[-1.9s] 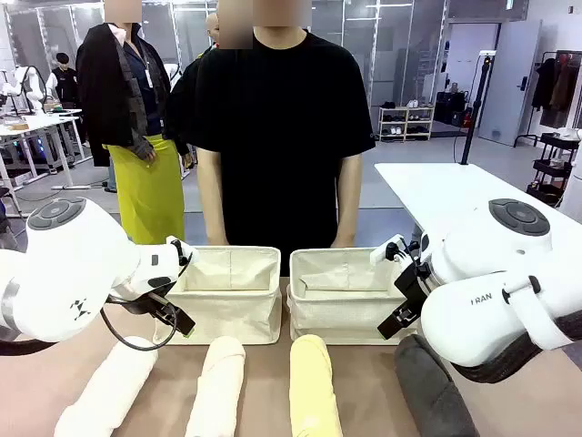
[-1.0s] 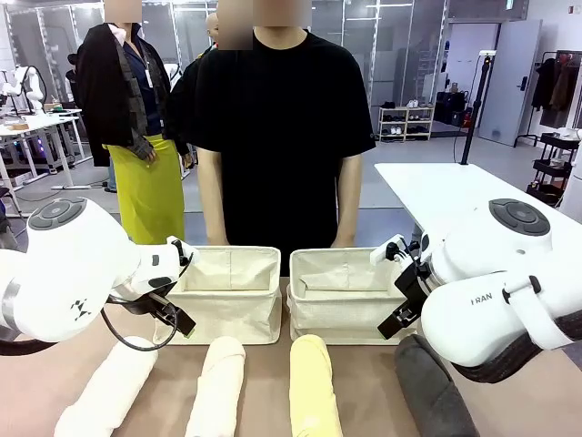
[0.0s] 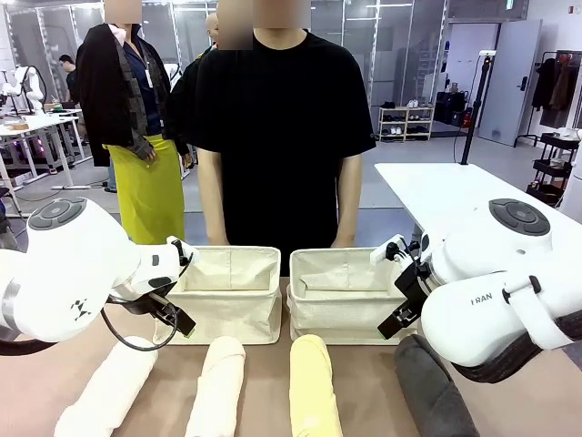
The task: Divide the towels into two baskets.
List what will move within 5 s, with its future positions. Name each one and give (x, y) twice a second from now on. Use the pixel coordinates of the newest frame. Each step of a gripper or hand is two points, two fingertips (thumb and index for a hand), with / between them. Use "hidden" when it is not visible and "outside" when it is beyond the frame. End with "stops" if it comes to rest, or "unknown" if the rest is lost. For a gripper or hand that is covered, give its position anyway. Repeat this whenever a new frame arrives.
hand on the left: (229, 263)/(224, 276) (229, 263)/(224, 276) (229, 263)/(224, 276) (229, 263)/(224, 276) (230, 263)/(225, 276) (230, 263)/(225, 276) (231, 263)/(226, 276) (232, 262)/(227, 275) (233, 261)/(227, 274) (242, 259)/(236, 271) (254, 251)/(246, 265)
hand on the right: (331, 264)/(336, 277) (331, 264)/(336, 277) (331, 264)/(336, 277) (331, 264)/(336, 277) (331, 264)/(336, 277) (331, 264)/(336, 277) (332, 260)/(336, 272) (335, 238)/(338, 249) (339, 216)/(340, 226) (355, 245)/(363, 263) (357, 240)/(363, 260)
robot's left gripper: (189, 333)/(161, 313) (186, 318)/(157, 299) (177, 280)/(150, 271) (109, 245)/(105, 263) (28, 255)/(33, 286) outside outside stops
robot's right gripper: (412, 313)/(382, 333) (412, 298)/(382, 318) (415, 273)/(382, 286) (447, 251)/(430, 234) (547, 269)/(543, 237) outside outside stops

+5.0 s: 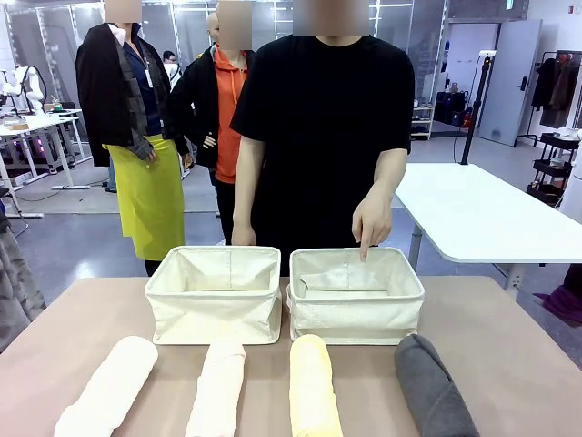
hand on the left: (254, 251)/(246, 265) (261, 249)/(254, 263) (250, 253)/(243, 267) (232, 259)/(226, 271) (226, 259)/(220, 272) stops
hand on the right: (357, 240)/(363, 260) (357, 239)/(363, 258) (353, 237)/(360, 256) (353, 235)/(363, 254) (347, 237)/(356, 256) (344, 239)/(353, 258) (341, 239)/(350, 259) stops
robot's right gripper: outside outside outside outside/(564, 266) (514, 304)/(476, 291) (478, 312)/(434, 308) (463, 337)/(417, 335) (457, 364)/(410, 363) (459, 384)/(411, 384) (453, 405)/(406, 401) (445, 412)/(413, 410)

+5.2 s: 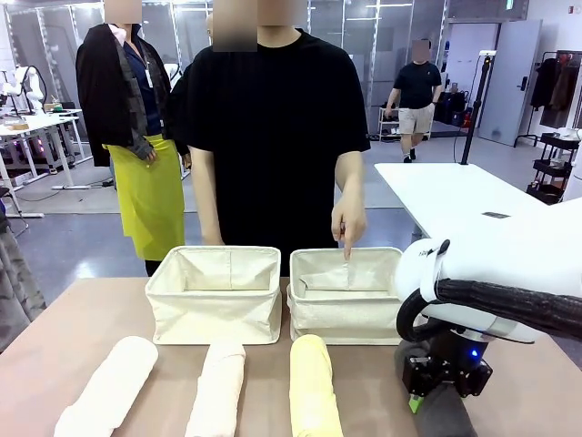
dark gray rolled towel: (436, 391) (436, 391) (445, 380) (447, 336) (419, 279) (399, 265) (380, 251) (361, 246) (352, 259) (346, 268) (345, 273)
robot's right gripper: (444, 411)/(415, 409) (444, 410)/(415, 408) (446, 405)/(417, 405) (470, 339)/(450, 351) (422, 271)/(420, 288) (405, 253)/(409, 269) (395, 250)/(401, 266) (365, 242)/(374, 256) (354, 258)/(362, 270) (346, 266)/(354, 278) (344, 262)/(355, 278)

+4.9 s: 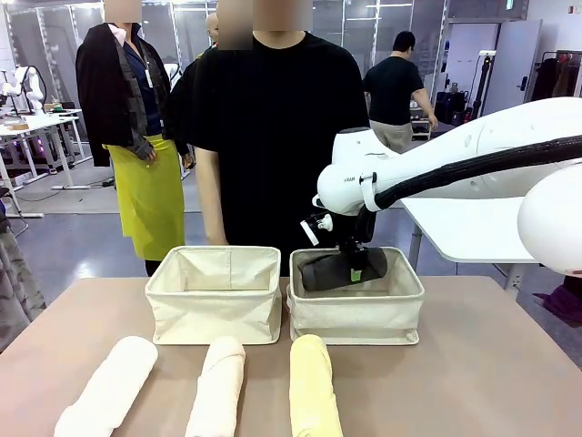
dark gray rolled towel: (344, 269) (350, 288) stops
robot's right gripper: (345, 264)/(354, 279) (343, 257)/(355, 275) (344, 256)/(355, 275) (344, 257)/(355, 275) (343, 253)/(354, 272) (346, 246)/(355, 264) (390, 271)/(396, 282) (487, 328)/(499, 318) outside outside outside

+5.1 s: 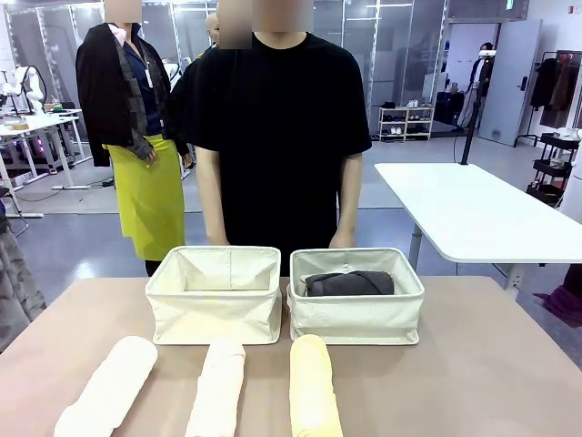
hand on the left: (229, 262)/(224, 275) (229, 262)/(224, 275) (229, 262)/(224, 275) (237, 260)/(231, 273) (247, 258)/(241, 271) (252, 256)/(246, 270) (239, 258)/(233, 271) (226, 259)/(220, 272) stops
hand on the right: (330, 259)/(335, 272) (334, 240)/(339, 254) (338, 220)/(343, 235) (343, 225)/(350, 243) (349, 235)/(358, 257) (353, 243)/(363, 268) (350, 242)/(361, 265) (347, 241)/(358, 262) stops
robot's right gripper: outside outside outside outside outside (560, 300)/(548, 261) (450, 302)/(412, 269) (386, 333)/(338, 316) (382, 340)/(333, 325) (375, 346)/(325, 334) (348, 376)/(294, 371)

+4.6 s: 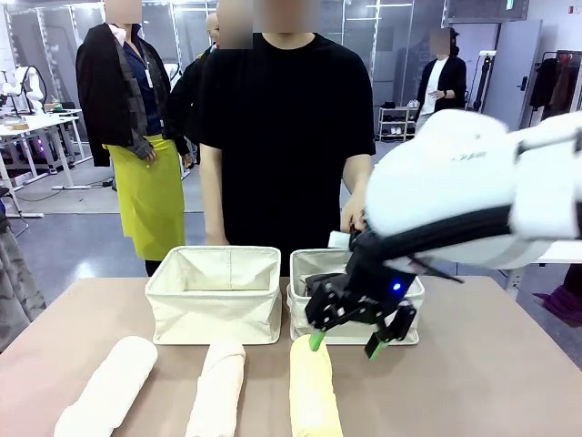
yellow rolled towel: (314, 391) (314, 391) (314, 391) (314, 391) (314, 391) (314, 391) (319, 380) (347, 333) (360, 310) (369, 283) (371, 255)
robot's right gripper: (367, 354)/(315, 344) (347, 378)/(293, 375) (343, 380)/(290, 377) (339, 389)/(289, 386) (335, 402)/(287, 397) (323, 405)/(298, 402) (321, 397)/(299, 394) (349, 337)/(325, 338) (357, 329)/(333, 332) (377, 279)/(361, 290) (375, 253)/(373, 269)

